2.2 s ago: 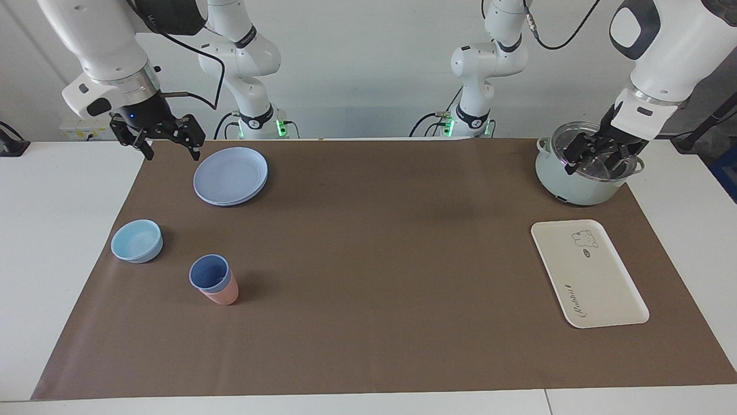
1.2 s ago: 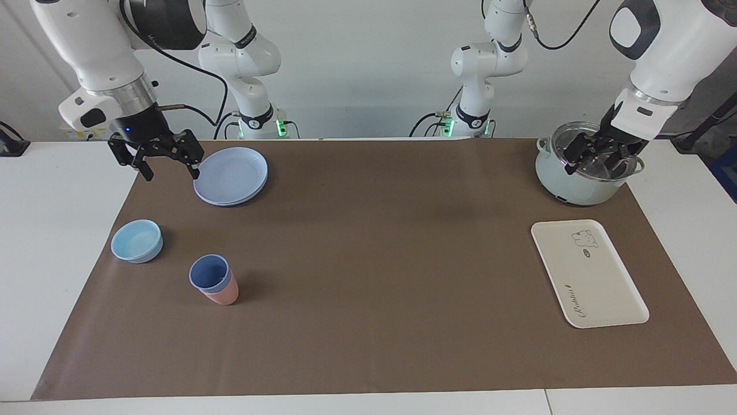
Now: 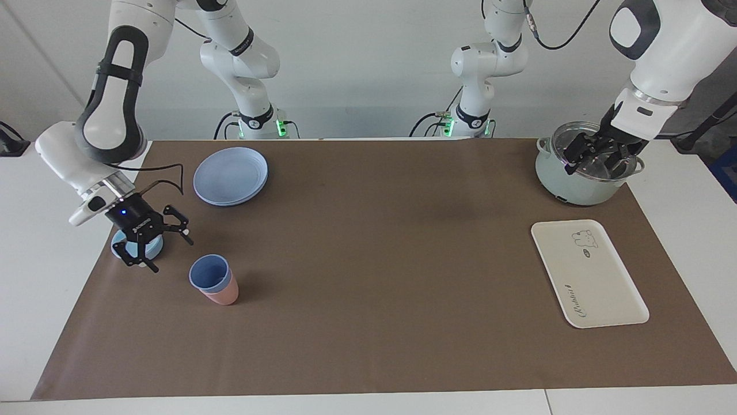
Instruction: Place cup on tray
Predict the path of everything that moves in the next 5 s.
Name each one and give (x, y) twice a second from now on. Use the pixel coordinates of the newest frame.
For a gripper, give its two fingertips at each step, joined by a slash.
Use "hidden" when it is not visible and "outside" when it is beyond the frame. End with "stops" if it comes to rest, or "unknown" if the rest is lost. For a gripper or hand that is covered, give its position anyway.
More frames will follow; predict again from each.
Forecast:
blue ribbed cup: (213, 278) (213, 278) (213, 278) (213, 278) (213, 278) (213, 278) (213, 278) (213, 278) (215, 277) (219, 269) (234, 247)
pink cup: (218, 285) (218, 285) (218, 285) (218, 285) (218, 285) (218, 285) (218, 285) (218, 285) (220, 285) (223, 277) (234, 254)
robot's left gripper: (571, 170)/(608, 166) (571, 170)/(608, 166) (571, 170)/(608, 166) (571, 170)/(608, 166) (571, 170)/(608, 166) (571, 170)/(608, 166) (571, 170)/(608, 166) (571, 171)/(608, 166) (571, 171)/(608, 166) (554, 170)/(590, 168) (486, 179)/(514, 181)
robot's right gripper: (159, 270)/(191, 245) (178, 285)/(208, 260) (189, 289)/(217, 264) (200, 291)/(228, 266) (203, 293)/(232, 268) (202, 294)/(232, 269) (202, 295)/(232, 270) (206, 295)/(236, 271) (210, 295)/(236, 274) (214, 290)/(241, 268) (216, 265)/(244, 241)

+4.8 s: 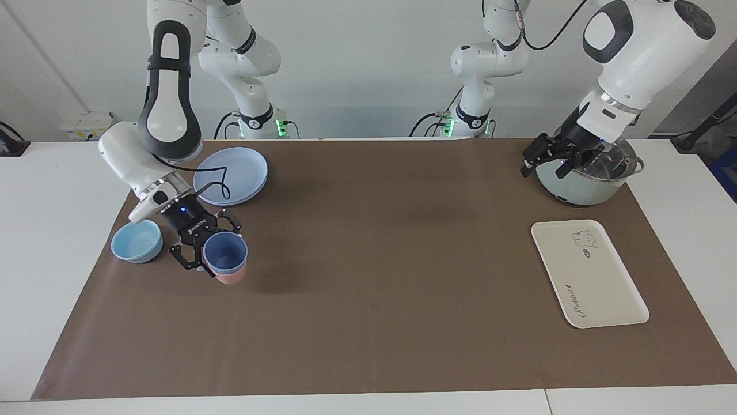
blue ribbed cup: (226, 256) (245, 235) (287, 210) (289, 210) (289, 210) (287, 210) (298, 211) (360, 223) (478, 228) (552, 242) (596, 250)
pink cup: (228, 264) (242, 241) (276, 215) (274, 214) (273, 213) (271, 213) (271, 213) (274, 213) (263, 229) (241, 263) (209, 293)
robot's left gripper: (525, 174)/(557, 175) (417, 179)/(442, 183) (337, 190)/(357, 195) (319, 196)/(334, 199) (307, 215)/(320, 216) (307, 214)/(309, 214) (317, 213)/(319, 213) (387, 226)/(388, 225) (510, 232)/(511, 232) (604, 239)/(606, 239) (619, 250)/(621, 250)
robot's right gripper: (216, 275)/(243, 252) (239, 247)/(265, 223) (267, 228)/(290, 206) (269, 227)/(289, 205) (272, 226)/(290, 205) (267, 226)/(286, 206) (267, 226)/(286, 206) (270, 226)/(289, 205) (252, 242)/(278, 221) (215, 286)/(246, 264) (197, 306)/(228, 285)

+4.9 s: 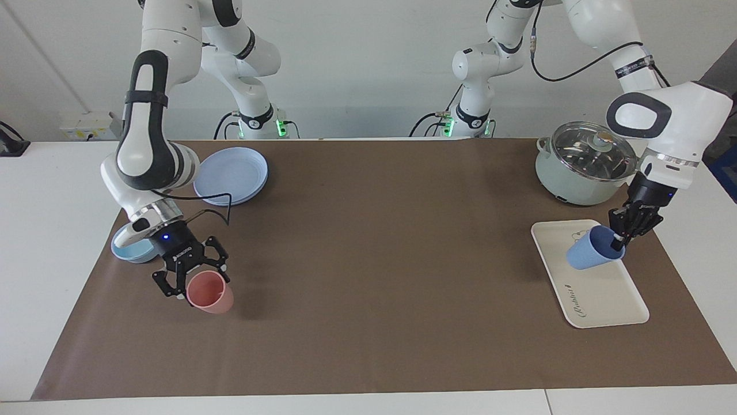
blue ribbed cup: (595, 248) (597, 264) stops
robot's left gripper: (618, 247)/(621, 247) (617, 262)/(619, 262) (618, 262)/(632, 260) (601, 256)/(631, 256) (576, 222)/(607, 227) (544, 198)/(584, 199) (560, 184)/(601, 184) (547, 176)/(585, 176) (549, 170)/(588, 168) stops
robot's right gripper: (197, 305)/(228, 284) (196, 311)/(225, 289) (200, 308)/(228, 287) (194, 306)/(227, 282) (182, 294)/(219, 271) (187, 282)/(225, 259) (178, 270)/(216, 247) (170, 249)/(209, 228) (192, 229)/(232, 214) (173, 192)/(215, 186) (152, 155)/(197, 154)

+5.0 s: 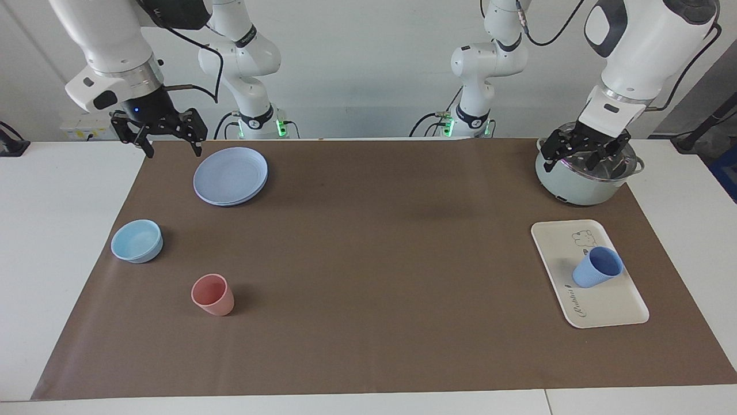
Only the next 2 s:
robot's left gripper: (550, 168)/(589, 166) (553, 168)/(592, 166) (556, 168)/(595, 166) stops

